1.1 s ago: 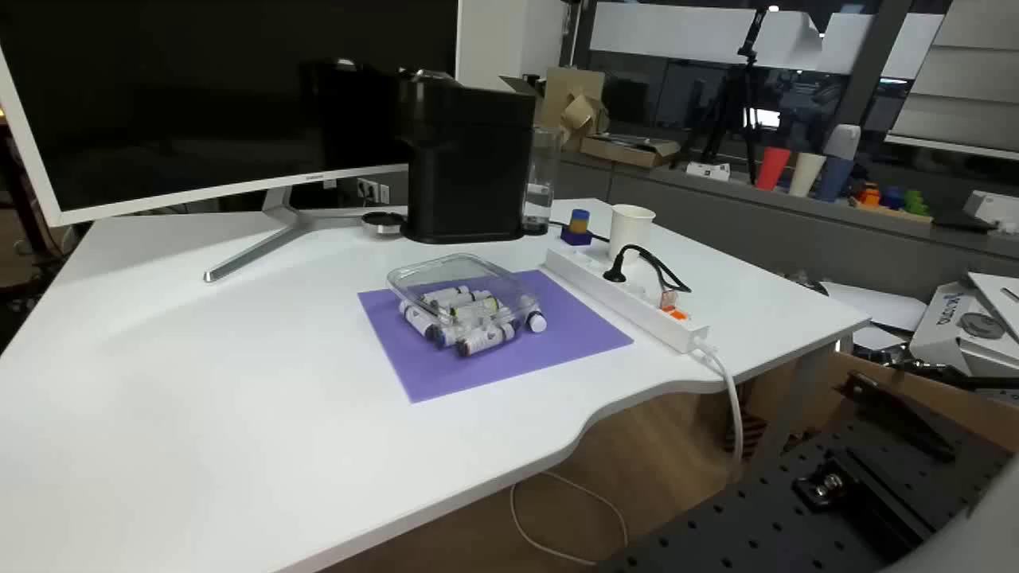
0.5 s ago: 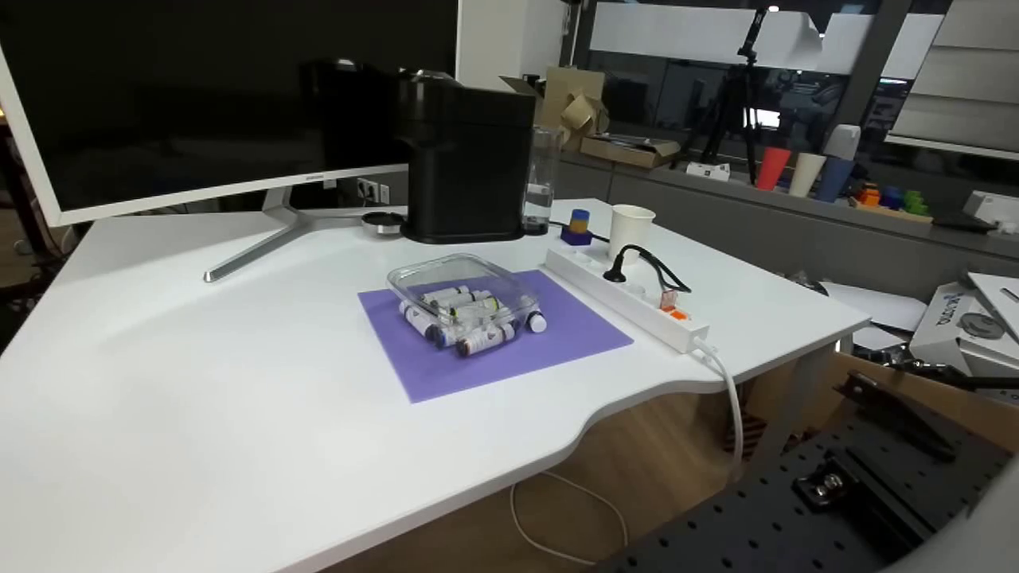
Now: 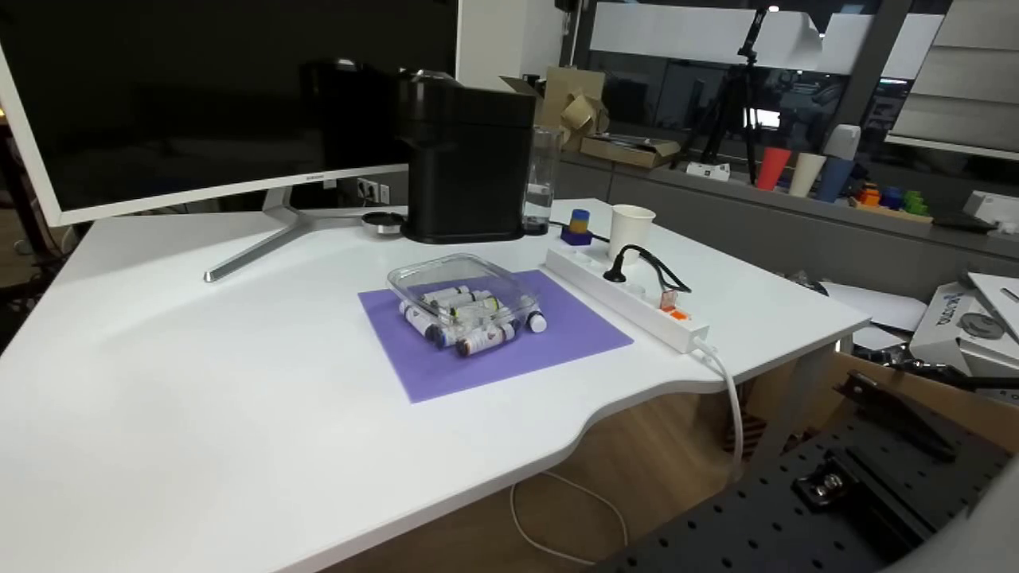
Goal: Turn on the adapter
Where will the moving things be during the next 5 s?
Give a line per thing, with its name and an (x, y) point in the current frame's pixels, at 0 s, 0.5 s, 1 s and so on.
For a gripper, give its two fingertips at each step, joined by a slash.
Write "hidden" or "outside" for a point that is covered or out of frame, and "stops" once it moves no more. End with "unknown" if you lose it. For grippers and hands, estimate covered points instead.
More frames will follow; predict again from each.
gripper: (558, 5)/outside (629, 87)/(551, 85) (670, 162)/(610, 166) (673, 190)/(614, 196) (684, 208)/(628, 214) (688, 255)/(656, 261) (677, 281)/(673, 283) (689, 290)/(689, 290) (687, 293)/(686, 294) (686, 301)/(686, 301) (683, 307)/(683, 307)

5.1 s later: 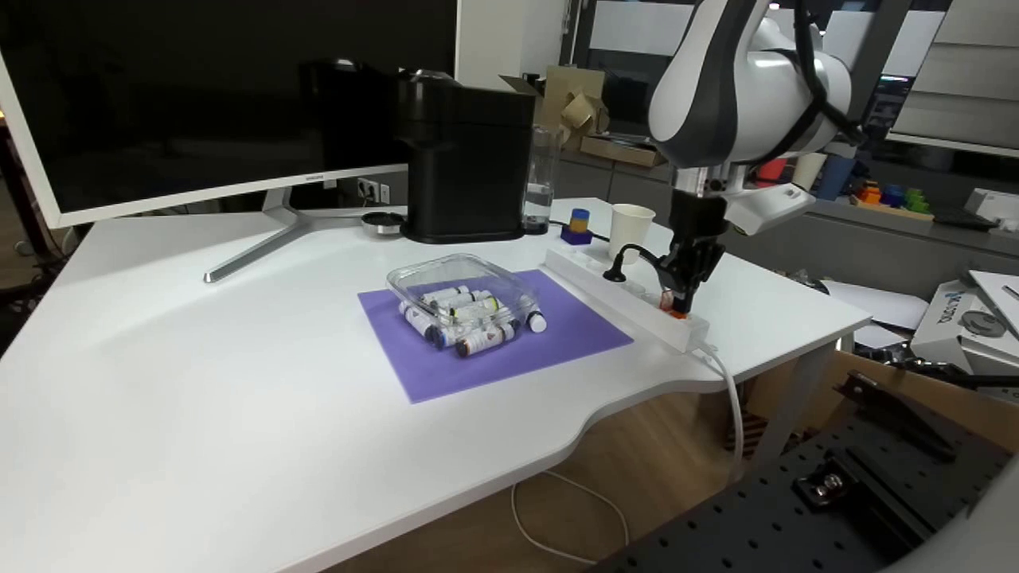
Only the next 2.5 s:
gripper: (680, 307)/(680, 308) (677, 310)/(676, 310) (677, 311)/(677, 311) (678, 311)/(678, 311) (687, 307)/(687, 308) (745, 263)/(734, 270)

